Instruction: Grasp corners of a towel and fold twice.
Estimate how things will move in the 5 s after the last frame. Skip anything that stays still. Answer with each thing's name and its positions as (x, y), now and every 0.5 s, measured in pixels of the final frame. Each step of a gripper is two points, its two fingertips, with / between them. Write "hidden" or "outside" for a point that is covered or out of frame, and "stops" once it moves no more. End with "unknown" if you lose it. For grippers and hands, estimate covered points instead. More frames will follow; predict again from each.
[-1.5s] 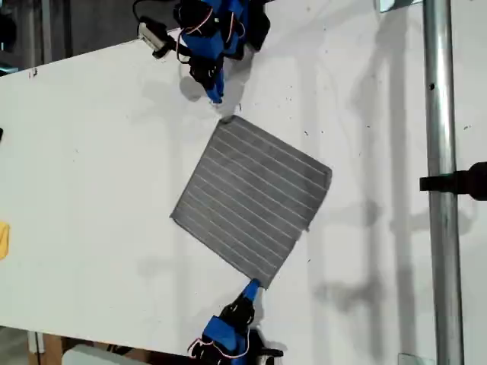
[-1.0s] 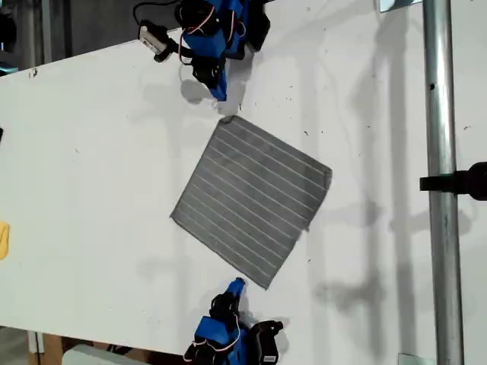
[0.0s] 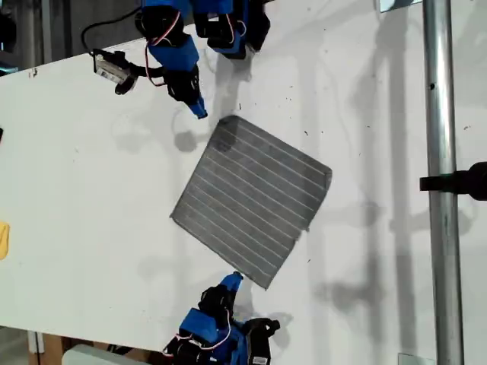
gray striped towel: (250, 199) (250, 199) (250, 199) (250, 199) (250, 199) (253, 198) (257, 196) stops
robot's left gripper: (238, 269)/(238, 269) (258, 241)/(258, 241) (269, 226)/(269, 226) (278, 219)/(278, 219) (290, 213)/(290, 213) (290, 214)/(290, 214) (281, 243)/(281, 243) (269, 247)/(269, 247) (256, 253)/(256, 253) (255, 265)/(255, 265) (258, 267)/(258, 267)
robot's right gripper: (199, 118)/(199, 118) (185, 145)/(185, 145) (185, 147)/(185, 147) (190, 156)/(190, 156) (213, 171)/(213, 171) (222, 164)/(222, 164) (241, 147)/(241, 147) (254, 143)/(254, 143) (233, 126)/(233, 126) (231, 115)/(231, 114) (251, 104)/(224, 87)

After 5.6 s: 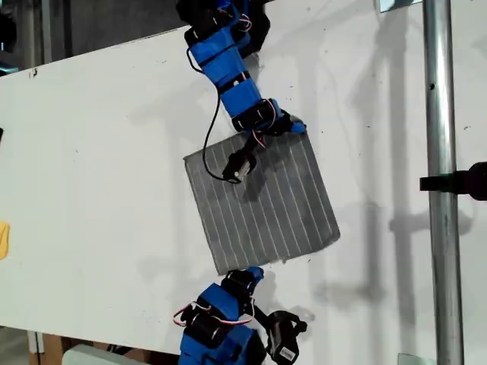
gray striped towel: (260, 195) (260, 195) (259, 196) (259, 197) (259, 196) (255, 203) (250, 211) (237, 214) (221, 216) stops
robot's left gripper: (261, 267)/(261, 267) (261, 267)/(261, 267) (289, 253)/(279, 267) (316, 241)/(305, 253) (321, 237)/(312, 248) (314, 241)/(314, 241) (306, 243)/(305, 244) (261, 253)/(260, 253) (209, 267)/(209, 267) (226, 265)/(226, 266) (236, 268)/(235, 277)
robot's right gripper: (276, 115)/(255, 104) (283, 126)/(281, 126) (283, 130)/(282, 129) (282, 133)/(281, 133) (282, 135)/(282, 134) (274, 140)/(274, 140) (267, 147)/(266, 147) (222, 168)/(222, 167) (176, 172)/(176, 171) (201, 165)/(200, 165) (212, 161)/(211, 159)

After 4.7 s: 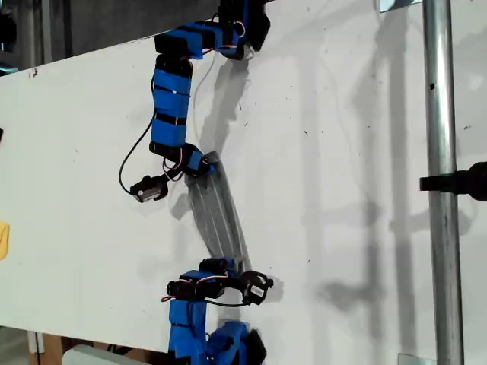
gray striped towel: (218, 216) (219, 214) (218, 214) (218, 214) (218, 214) (218, 214) (221, 214) (227, 203) (235, 179) (237, 171) (237, 172)
robot's left gripper: (233, 266)/(233, 269) (233, 278)/(232, 296) (236, 290)/(238, 297) (257, 285)/(257, 285) (259, 285)/(259, 285) (258, 284)/(258, 285) (258, 284)/(258, 285) (257, 284)/(257, 284) stops
robot's right gripper: (211, 164)/(211, 164) (209, 157)/(199, 143) (202, 123)/(193, 100) (211, 92)/(214, 62) (202, 101)/(207, 72) (202, 144)/(205, 117) (216, 175)/(217, 161) (219, 134)/(219, 133) (210, 134)/(210, 133) (211, 183)/(210, 164) (197, 129)/(197, 128)

